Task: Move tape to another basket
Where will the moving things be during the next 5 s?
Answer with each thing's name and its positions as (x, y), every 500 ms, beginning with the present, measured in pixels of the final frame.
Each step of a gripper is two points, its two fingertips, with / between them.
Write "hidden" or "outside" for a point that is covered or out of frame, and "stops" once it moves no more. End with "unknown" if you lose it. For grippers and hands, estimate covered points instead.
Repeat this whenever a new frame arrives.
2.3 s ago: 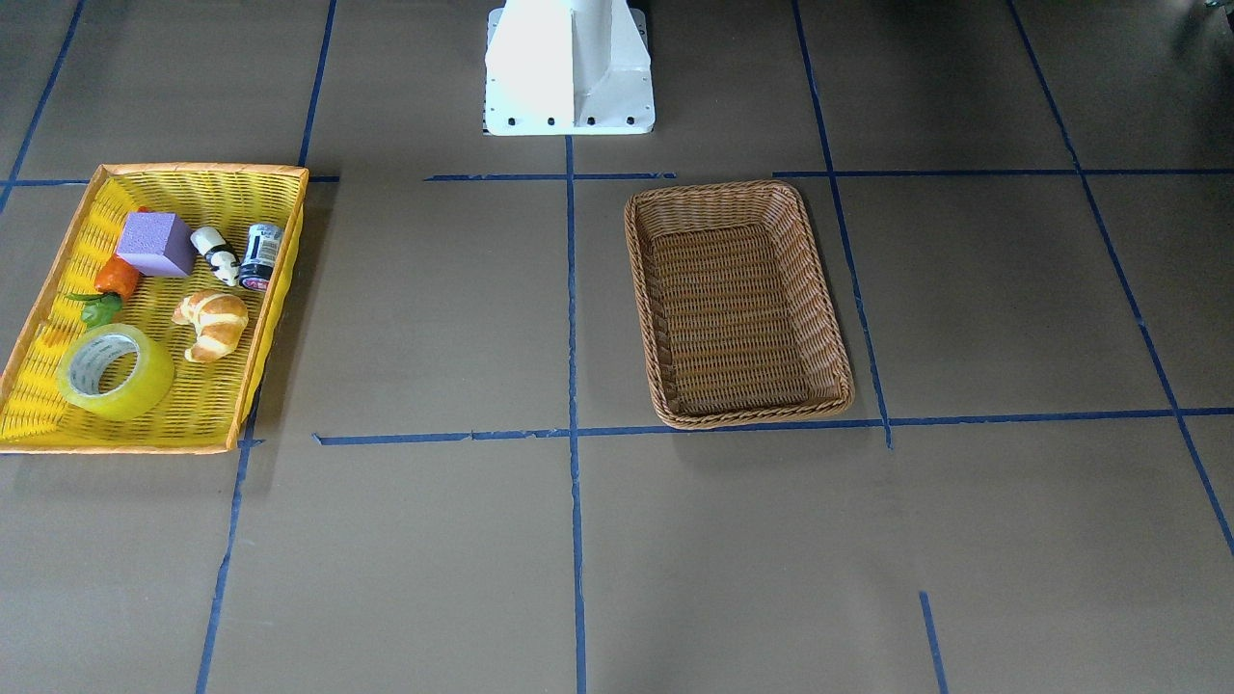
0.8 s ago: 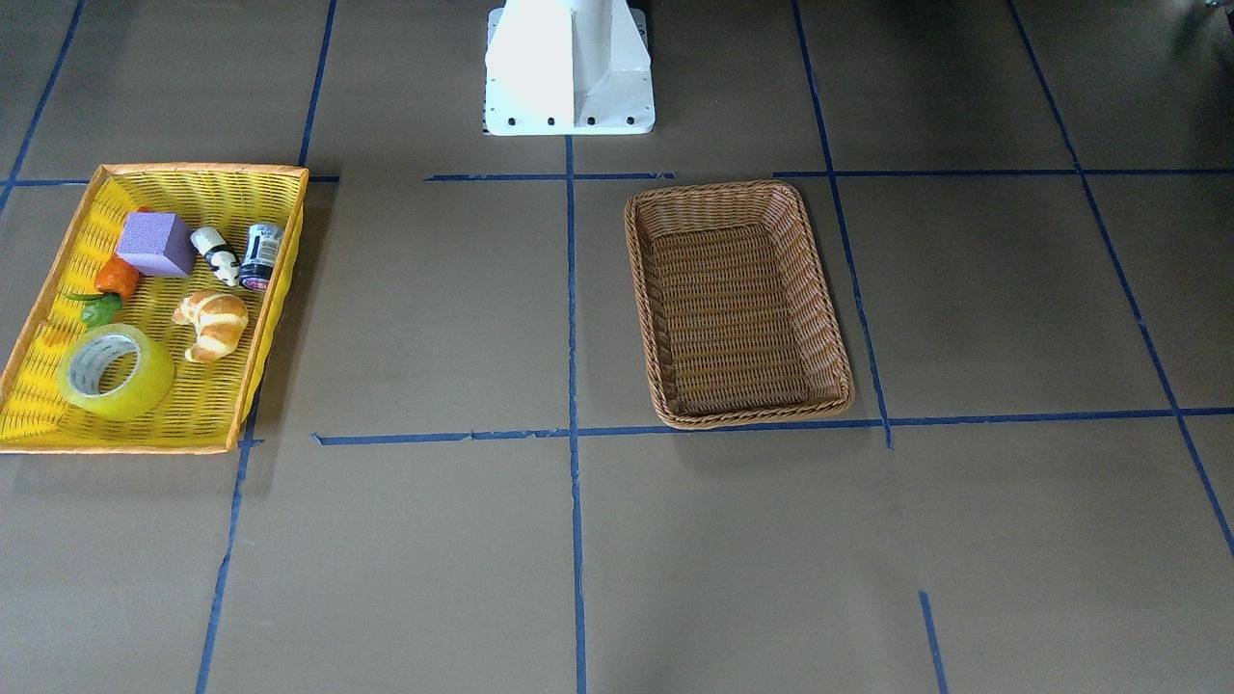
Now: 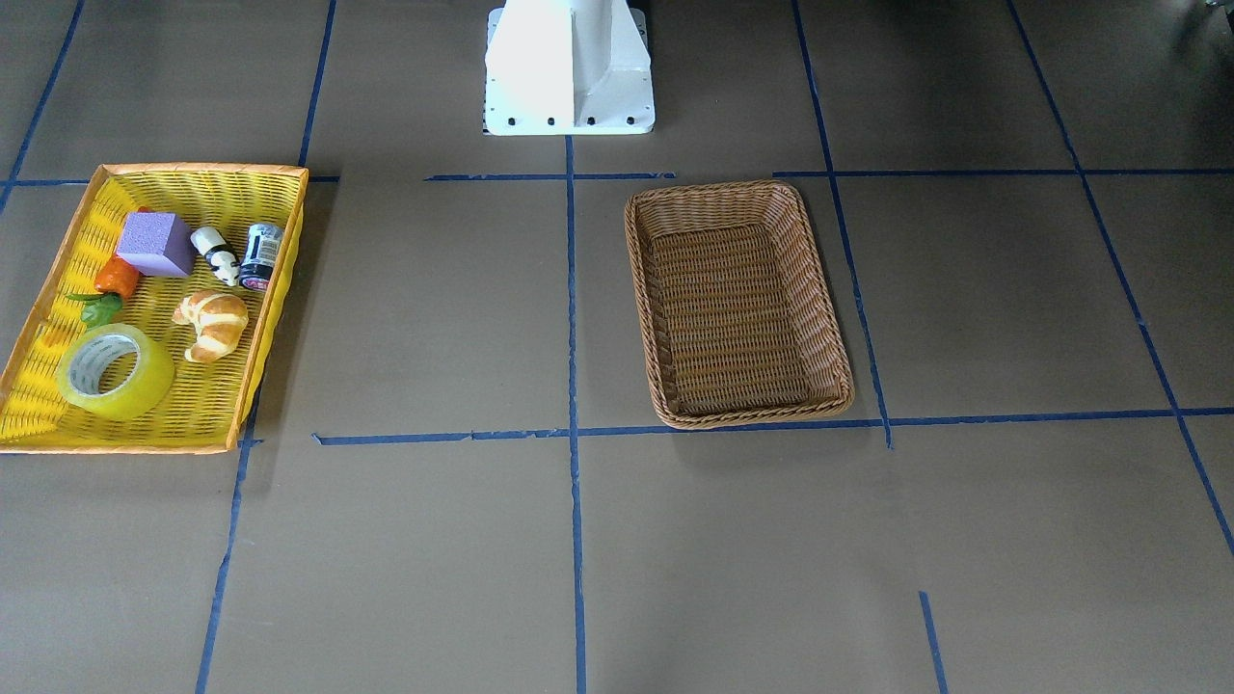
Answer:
yellow tape roll: (116, 372) (116, 372) (116, 372) (116, 372) (116, 372) (116, 372) (116, 372) (116, 372) (119, 368) (134, 361) (176, 346)
robot's right gripper: outside outside (57, 329)/outside (83, 351)/(6, 354) (99, 358)/(23, 359) (113, 363)/(38, 364) (115, 365)/(41, 366) (110, 367)/(57, 368) (102, 368)/(73, 369) (98, 367)/(83, 368) (106, 347)/(91, 349)

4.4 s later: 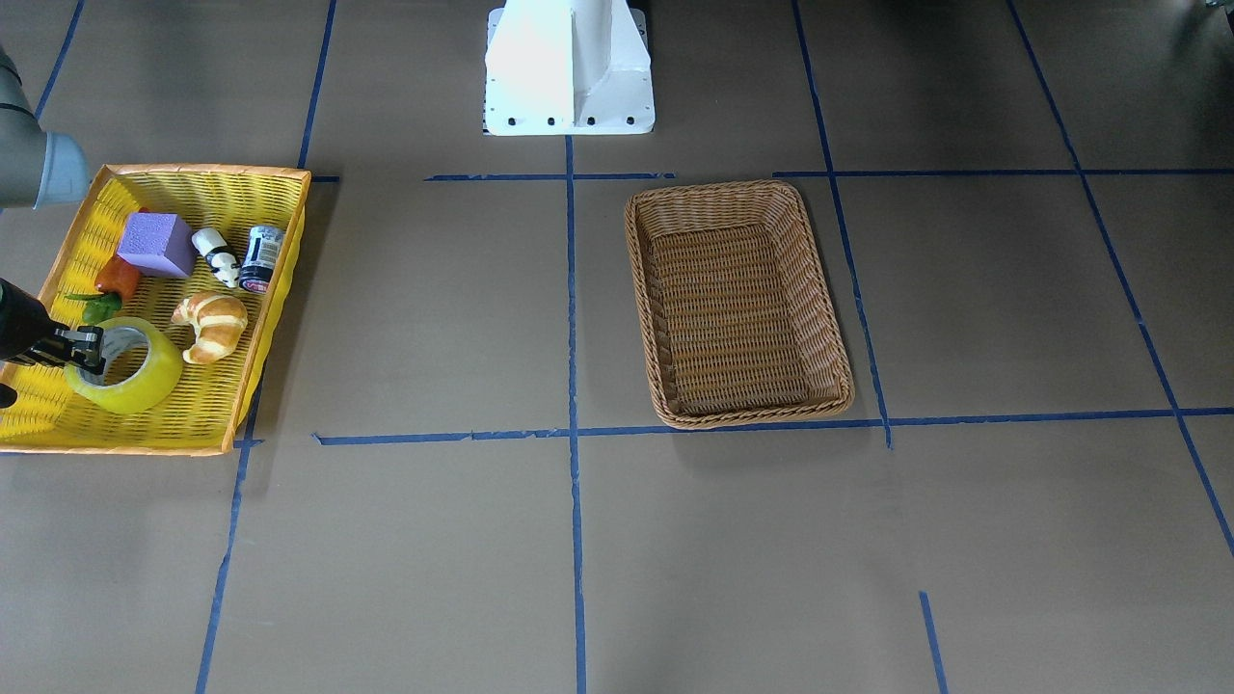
yellow tape roll: (123, 364) (165, 350) (207, 336) (260, 309) (326, 270) (370, 214) (404, 159) (432, 112) (461, 65) (494, 33) (527, 5)
robot's left gripper: outside outside outside outside/(1185, 240) (1100, 257)/(1054, 239) (992, 218)/(962, 195) (916, 169)/(902, 134) (829, 122)/(837, 71) (724, 64)/outside (643, 26)/outside outside
robot's right gripper: (99, 368)/(83, 368) (98, 355)/(82, 356) (154, 340)/(139, 341) (261, 319)/(249, 321) (321, 281)/(312, 283) (371, 230)/(365, 233) (409, 173)/(406, 179) (426, 136)/(425, 144) (465, 95)/(463, 105) (516, 12)/(513, 23) (532, 5)/(529, 16)

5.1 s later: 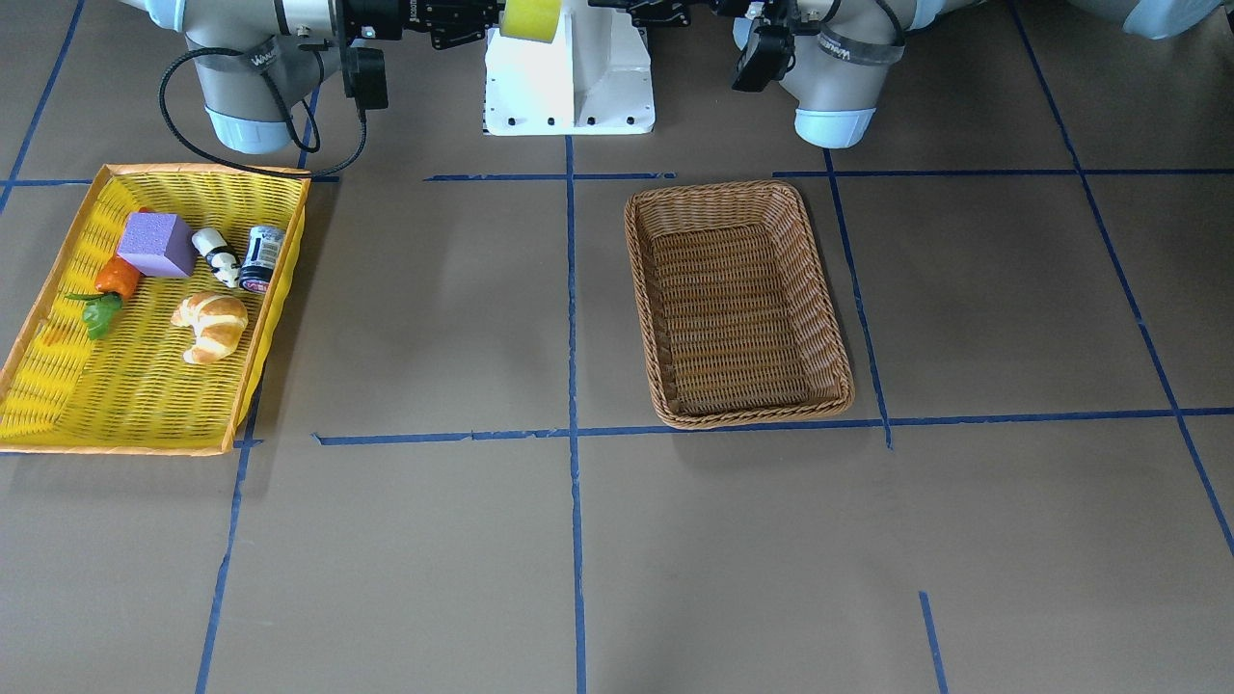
yellow tape roll: (532, 0) (541, 0) (549, 0) (556, 0) (556, 0) (558, 12) (600, 69) (643, 126) (683, 182) (706, 226) (721, 261)
robot's left gripper: outside outside outside outside outside outside outside (613, 104)/(613, 104) (643, 174)/(643, 174) (675, 228)/(675, 228) (681, 267)/(681, 267)
robot's right gripper: (534, 5)/(531, 16) (546, 3)/(543, 13) (551, 10)/(548, 20) (554, 11)/(551, 22) outside/(544, 29) outside/(532, 36) (516, 36)/(497, 86) (442, 172)/(402, 210) (347, 292)/(283, 314) (220, 333)/(133, 352) (77, 315)/outside

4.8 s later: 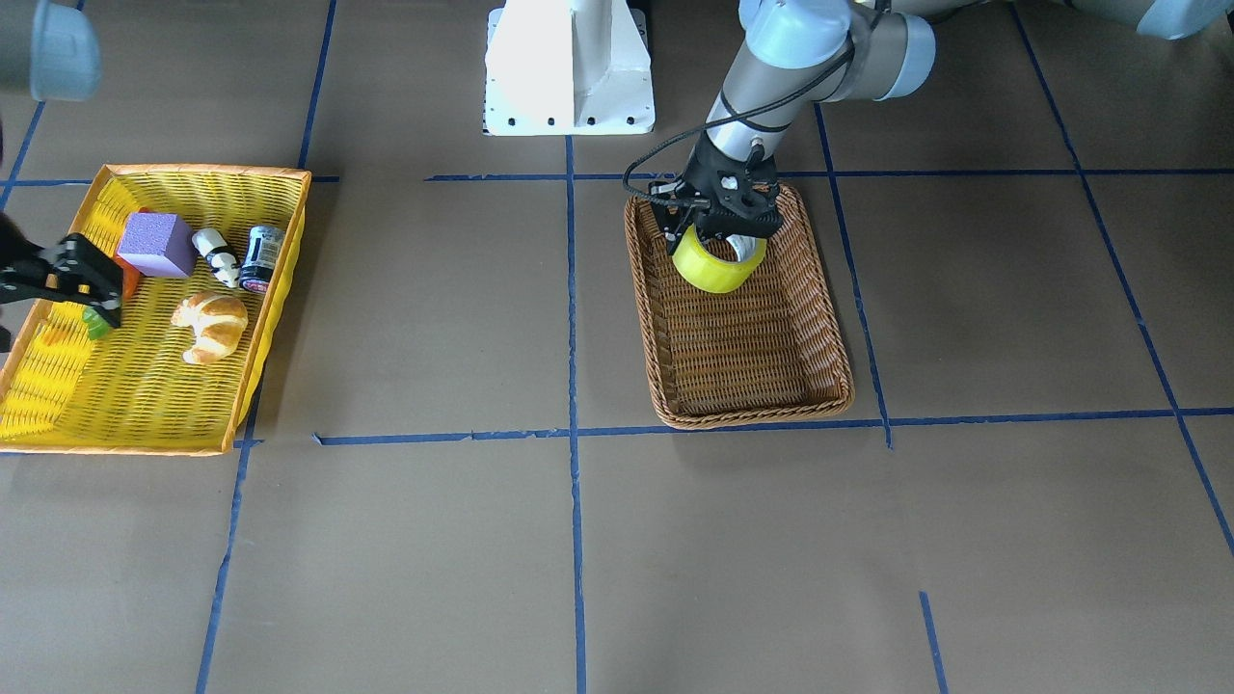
yellow tape roll: (719, 253) (723, 275) (727, 297) (729, 308) stops
robot's left gripper: (677, 251)/(677, 251) (690, 282)/(690, 282) (723, 295)/(697, 292) (808, 282)/(735, 271) (941, 294)/(862, 276) (1109, 281)/(1029, 263) (1213, 256)/(1134, 240) outside/(1215, 238) outside outside outside
robot's right gripper: (123, 323)/(23, 345) (44, 304)/outside (19, 288)/outside outside outside outside outside outside stops

